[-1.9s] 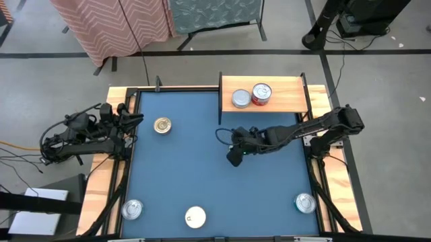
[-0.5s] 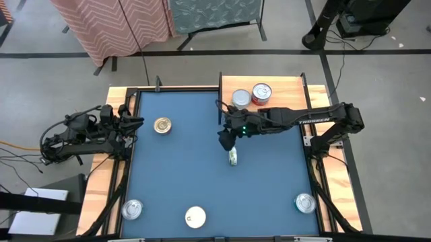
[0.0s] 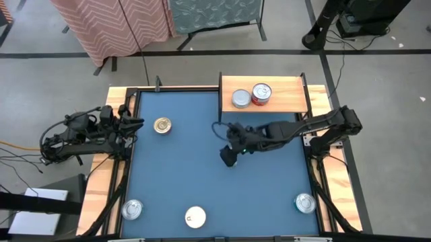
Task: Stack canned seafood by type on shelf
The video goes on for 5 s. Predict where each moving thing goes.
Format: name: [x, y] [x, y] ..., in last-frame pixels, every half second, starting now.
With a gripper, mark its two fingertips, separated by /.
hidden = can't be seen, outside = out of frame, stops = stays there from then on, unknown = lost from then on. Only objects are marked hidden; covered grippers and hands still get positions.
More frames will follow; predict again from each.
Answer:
green and white labelled can: [232, 156] hidden hidden hidden hidden hidden hidden hidden hidden hidden [227, 110]
robot's right gripper: [221, 151]/[230, 142] [220, 162]/[231, 154] [229, 156]/[241, 149] [227, 156]/[240, 150] [227, 160]/[239, 153] [224, 163]/[236, 156] [228, 162]/[233, 159] [228, 165]/[233, 161] [227, 159]/[231, 153] [235, 152]/[238, 145] [233, 124]/[234, 117]

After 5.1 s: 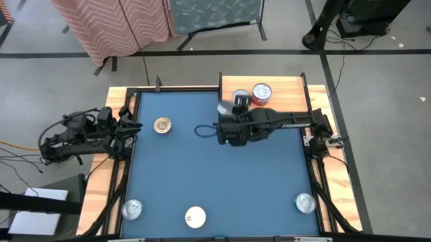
green and white labelled can: [227, 110] [235, 97] [242, 95] stops
robot's right gripper: [234, 117]/[235, 110] [241, 105]/[242, 98] [247, 104]/[248, 98] [246, 104]/[247, 98] [245, 102]/[246, 95] [246, 100]/[247, 94] [245, 100]/[247, 94] [246, 97]/[247, 91] [247, 101]/[248, 91] [245, 106]/[247, 96] [238, 119]/[241, 110]

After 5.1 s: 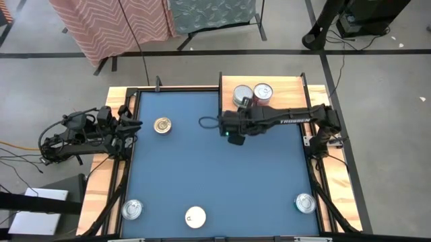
robot's left gripper: [143, 124]/[141, 128] [142, 123]/[141, 127] [139, 120]/[138, 124] [139, 116]/[138, 120] [138, 108]/[138, 111] [136, 101]/[136, 104] stops
robot's right gripper: [236, 121]/[239, 115] [226, 140]/[226, 140] [254, 117]/[254, 117] [268, 148]/[268, 148] [274, 154]/[273, 154] [283, 177]/[282, 177] [294, 197]/[294, 197] [300, 204]/[300, 204] [302, 212]/[302, 211] [302, 221]/[302, 221] [299, 198]/[299, 198]

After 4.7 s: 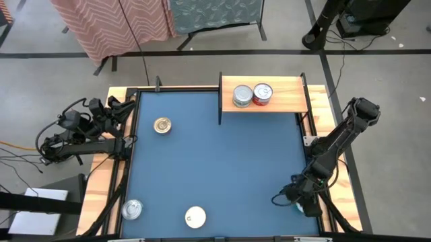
teal labelled can: [304, 203] [304, 203] [304, 203] [304, 203] [304, 203] [304, 203] [304, 204] [297, 206] [283, 210] [277, 211] [277, 211]
robot's right gripper: [302, 206]/[302, 206] [298, 197]/[298, 197] [300, 201]/[300, 201] [301, 199]/[301, 199] [301, 200]/[301, 200] [300, 201]/[300, 201] [299, 200]/[299, 200] [297, 200]/[297, 200] [291, 190]/[291, 190] [292, 205]/[292, 205] [281, 204]/[281, 204]

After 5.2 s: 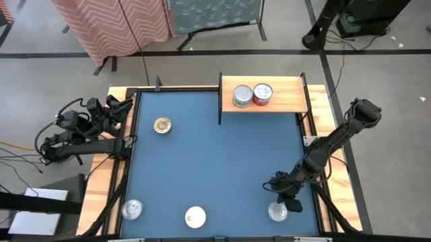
teal labelled can: [277, 211] [277, 211] [277, 211] [277, 211] [278, 210] [280, 206] [282, 202] [287, 203] [294, 207] stops
robot's left gripper: [133, 101]/[134, 104] [133, 101]/[134, 104] [134, 101]/[134, 104] [134, 101]/[134, 105] [134, 101]/[134, 105] [134, 101]/[134, 105] [134, 102]/[134, 105] [134, 102]/[134, 105] [134, 103]/[134, 106] [135, 105]/[135, 109] [136, 110]/[135, 114]
robot's right gripper: [279, 203]/[279, 203] [280, 204]/[280, 204] [280, 205]/[280, 205] [280, 203]/[280, 203] [280, 200]/[280, 200] [280, 198]/[280, 198] [281, 198]/[281, 198] [285, 186]/[285, 186] [290, 172]/[290, 172] [278, 189]/[278, 188] [266, 206]/[266, 205]

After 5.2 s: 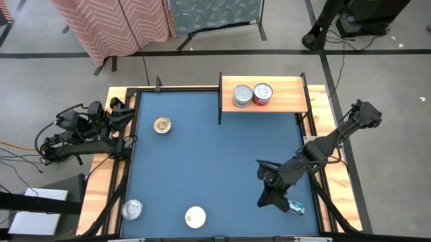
robot's right gripper: [259, 207]/[258, 205] [265, 213]/[266, 205] [298, 216]/[299, 205] [297, 219]/[299, 206] [297, 218]/[300, 205] [299, 217]/[303, 205] [297, 215]/[300, 202] [296, 213]/[299, 202] [295, 212]/[298, 202] [295, 210]/[297, 204] [296, 212]/[297, 206]

